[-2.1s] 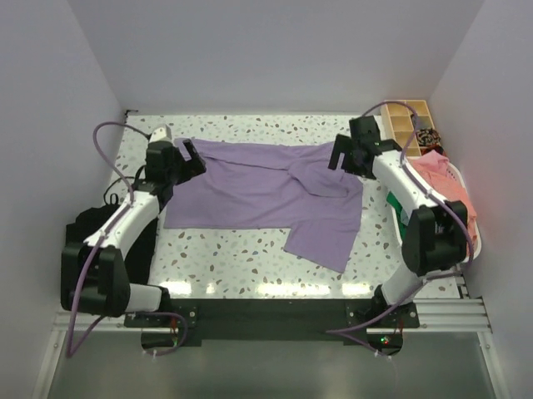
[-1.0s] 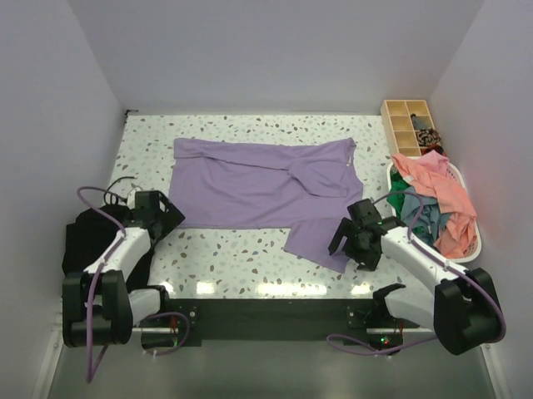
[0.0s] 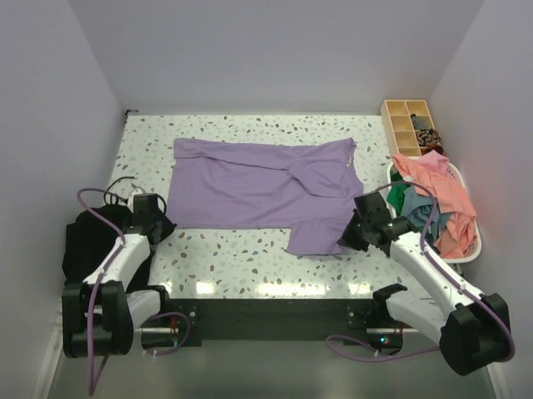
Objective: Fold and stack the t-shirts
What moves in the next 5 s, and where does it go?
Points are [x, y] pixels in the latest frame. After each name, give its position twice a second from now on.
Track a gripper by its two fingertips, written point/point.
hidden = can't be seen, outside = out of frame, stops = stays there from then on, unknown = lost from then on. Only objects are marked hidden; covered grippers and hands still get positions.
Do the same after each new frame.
purple t-shirt: [270, 192] [270, 192] [270, 192] [270, 193] [271, 193] [272, 194] [271, 194] [270, 191] [268, 183] [267, 176] [266, 173]
robot's left gripper: [169, 228]/[169, 228] [160, 229]/[177, 216] [163, 225]/[176, 215] [171, 219]/[171, 219] [170, 202]/[170, 202] [172, 205]/[172, 205] [172, 206]/[172, 206] [171, 205]/[171, 205] [168, 198]/[168, 198] [171, 191]/[171, 191] [167, 183]/[176, 177]
robot's right gripper: [340, 242]/[340, 242] [339, 238]/[342, 239] [339, 238]/[343, 240] [340, 235]/[343, 237] [343, 211]/[347, 213] [338, 244]/[360, 253] [342, 256]/[345, 258] [343, 221]/[343, 221] [351, 199]/[351, 199] [351, 180]/[351, 180] [344, 164]/[349, 167]

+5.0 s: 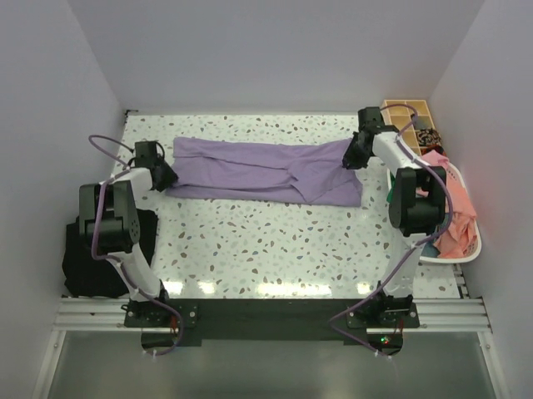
robot's left gripper: [169, 184]/[175, 179] [159, 174]/[171, 165] [205, 186]/[223, 175] [196, 181]/[216, 171] [178, 194]/[201, 183] [177, 195]/[200, 184] [175, 191]/[199, 180] [183, 165]/[206, 155] [201, 171]/[220, 161] [185, 173]/[208, 166] [176, 171]/[200, 165]
robot's right gripper: [345, 166]/[348, 167] [345, 141]/[363, 150] [315, 180]/[330, 188] [312, 186]/[327, 195] [314, 188]/[319, 191] [312, 172]/[314, 173] [300, 141]/[313, 148] [307, 157]/[322, 164] [306, 175]/[321, 181] [315, 160]/[331, 165] [320, 140]/[336, 145]

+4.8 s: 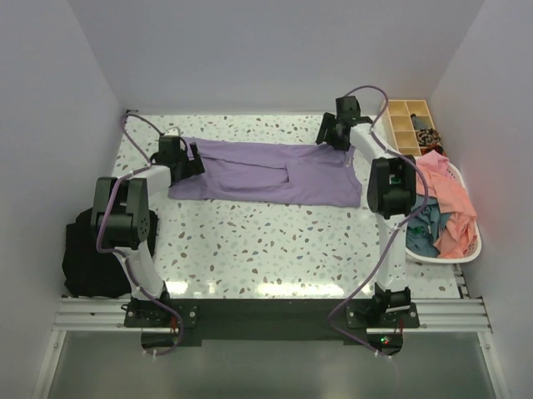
purple t-shirt: [266, 173] [266, 173] [266, 172] [270, 184] [266, 203] [264, 208] [264, 208] [264, 208] [261, 205] [259, 202] [258, 201]
robot's left gripper: [177, 175]/[201, 168] [191, 138]/[213, 133] [206, 150]/[225, 145] [207, 200]/[228, 191] [239, 237]/[262, 235] [252, 133]/[273, 134] [285, 149]/[296, 150] [278, 143]/[289, 145] [258, 136]/[270, 136] [239, 134]/[254, 132] [234, 108]/[252, 111]
robot's right gripper: [319, 143]/[334, 148] [318, 150]/[334, 156] [318, 173]/[334, 180] [310, 143]/[326, 150] [287, 133]/[295, 144] [306, 124]/[319, 130] [281, 212]/[298, 212] [260, 249]/[275, 248] [261, 253]/[279, 253] [281, 249]/[302, 247] [294, 208]/[317, 206]

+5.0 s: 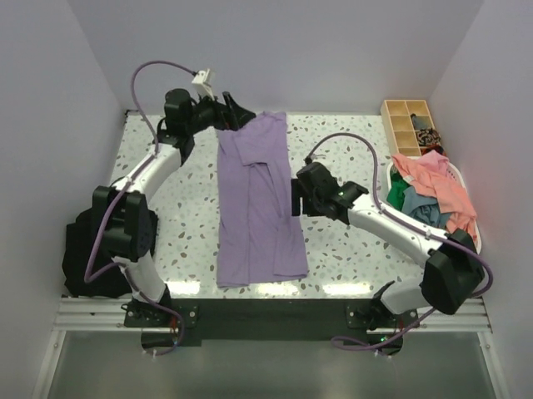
robot's left gripper: [238, 112]/[256, 116] [254, 200]/[273, 202] [268, 207]/[288, 210] [277, 208]/[287, 209] [281, 213]/[284, 213] [276, 216]/[276, 216] [265, 213]/[288, 215] [243, 217]/[268, 219] [214, 271]/[239, 266] [217, 272]/[240, 265] [232, 281]/[232, 281]
robot's right gripper: [297, 208]/[320, 207] [329, 194]/[351, 199] [327, 196]/[349, 200] [327, 201]/[349, 205] [328, 202]/[350, 207] [328, 206]/[349, 211] [322, 208]/[343, 213] [303, 228]/[322, 230] [297, 261]/[316, 262] [293, 264]/[307, 264] [304, 277]/[304, 277]

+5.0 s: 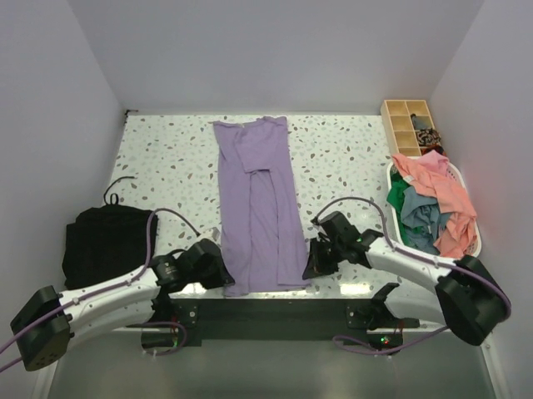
purple t-shirt: [260, 208] [261, 212] [261, 212] [260, 210] [260, 202] [259, 190] [259, 181] stops
robot's left gripper: [232, 281]/[232, 281] [222, 285]/[246, 279] [223, 287]/[246, 282] [232, 290]/[232, 290] [238, 265]/[238, 265] [228, 226]/[228, 226] [230, 202]/[230, 202] [215, 186]/[241, 182] [224, 218]/[248, 216] [231, 207]/[255, 205] [224, 189]/[249, 186]
robot's right gripper: [304, 277]/[304, 277] [308, 285]/[325, 287] [301, 284]/[316, 286] [304, 281]/[304, 281] [297, 248]/[297, 248] [301, 215]/[301, 215] [292, 198]/[293, 198] [291, 176]/[306, 175] [276, 206]/[290, 205] [272, 205]/[286, 204] [271, 193]/[284, 192]

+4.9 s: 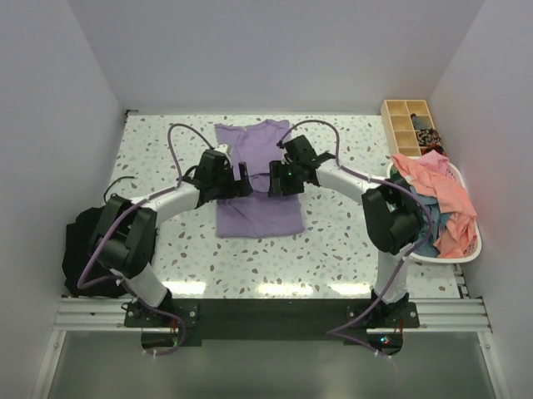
purple t-shirt: [259, 181] [259, 181] [259, 181] [260, 180] [261, 179] [261, 179] [261, 179] [261, 179] [261, 179] [264, 188] [269, 204]
robot's left gripper: [227, 193]/[251, 190] [217, 180]/[241, 178] [214, 192]/[238, 191] [224, 212]/[245, 210] [224, 211]/[245, 210] [209, 202]/[234, 198] [206, 231]/[229, 225] [222, 230]/[240, 225] [235, 230]/[240, 228] [232, 239]/[232, 239] [235, 262]/[236, 262]
robot's right gripper: [270, 195]/[283, 194] [280, 179]/[294, 179] [284, 174]/[298, 173] [276, 192]/[289, 192] [282, 187]/[297, 188] [292, 176]/[309, 175] [312, 207]/[328, 210] [299, 217]/[312, 221] [297, 221]/[300, 222] [303, 236]/[303, 236] [305, 252]/[305, 252]

